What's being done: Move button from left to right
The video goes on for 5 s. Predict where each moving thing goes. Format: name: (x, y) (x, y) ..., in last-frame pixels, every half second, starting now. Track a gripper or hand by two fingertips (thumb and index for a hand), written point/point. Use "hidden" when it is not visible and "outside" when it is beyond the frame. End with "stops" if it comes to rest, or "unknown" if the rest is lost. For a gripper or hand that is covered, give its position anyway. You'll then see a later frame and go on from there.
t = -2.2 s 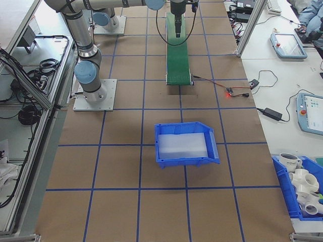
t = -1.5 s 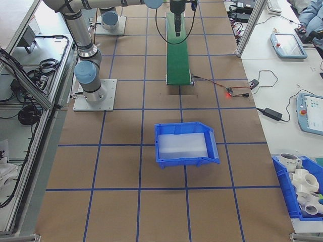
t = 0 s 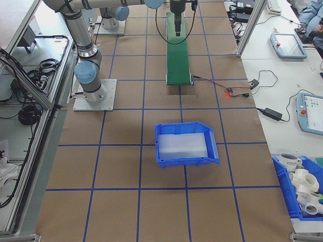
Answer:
yellow drink can: hidden hidden hidden hidden hidden (322, 82) (318, 75) (312, 66) (309, 61) stops
human hand: outside outside outside outside outside outside outside (308, 65)/(305, 60) (308, 73)/(304, 68) (308, 88)/(302, 84) outside
robot's left gripper: outside outside outside/(168, 2) (167, 0)/(167, 3) outside outside outside outside/(180, 3) (182, 6)/(181, 9) (179, 10)/(179, 13) (178, 10)/(177, 14)

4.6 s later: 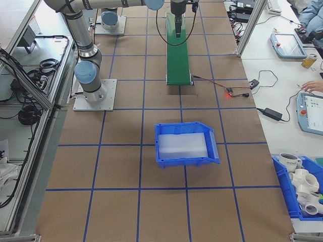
green push button: hidden hidden hidden (176, 25) (176, 28) (176, 31) (176, 34) (176, 38) (176, 42) (177, 46) (177, 51)
robot's left gripper: (178, 11)/(178, 14) (178, 10)/(177, 13) (176, 4)/(174, 10) outside/(168, 7) outside/(169, 5) stops
robot's right gripper: (179, 27)/(179, 38) (179, 27)/(179, 38) (179, 28)/(178, 38) (179, 28)/(179, 38) (178, 30)/(179, 40) (178, 31)/(178, 41) (178, 31)/(178, 41) (178, 34)/(179, 44) (180, 38)/(180, 49) (181, 43)/(181, 54) (183, 48)/(184, 59)

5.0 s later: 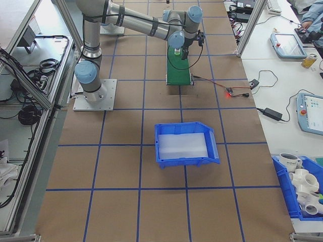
green push button: (177, 51) (177, 55) (178, 59) (178, 64) (178, 71) (177, 85) (176, 100) (177, 115) (178, 131) (179, 142) (178, 143)
robot's right gripper: (183, 48)/(184, 59) (183, 49)/(182, 60) (181, 54)/(180, 65) (181, 63)/(180, 68) (183, 69)/(183, 69) (187, 75)/(187, 75) (179, 97)/(179, 97) (179, 129)/(179, 129) (180, 142)/(180, 142) (178, 138)/(183, 147) (175, 123)/(184, 137)

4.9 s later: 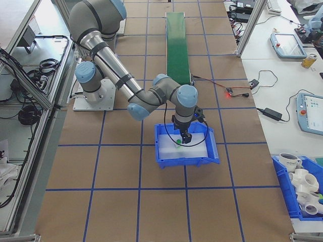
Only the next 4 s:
robot's right gripper: (177, 129)/(185, 143) (174, 97)/(183, 110) (173, 61)/(181, 71) (172, 34)/(176, 42) (169, 25)/(171, 34) stops

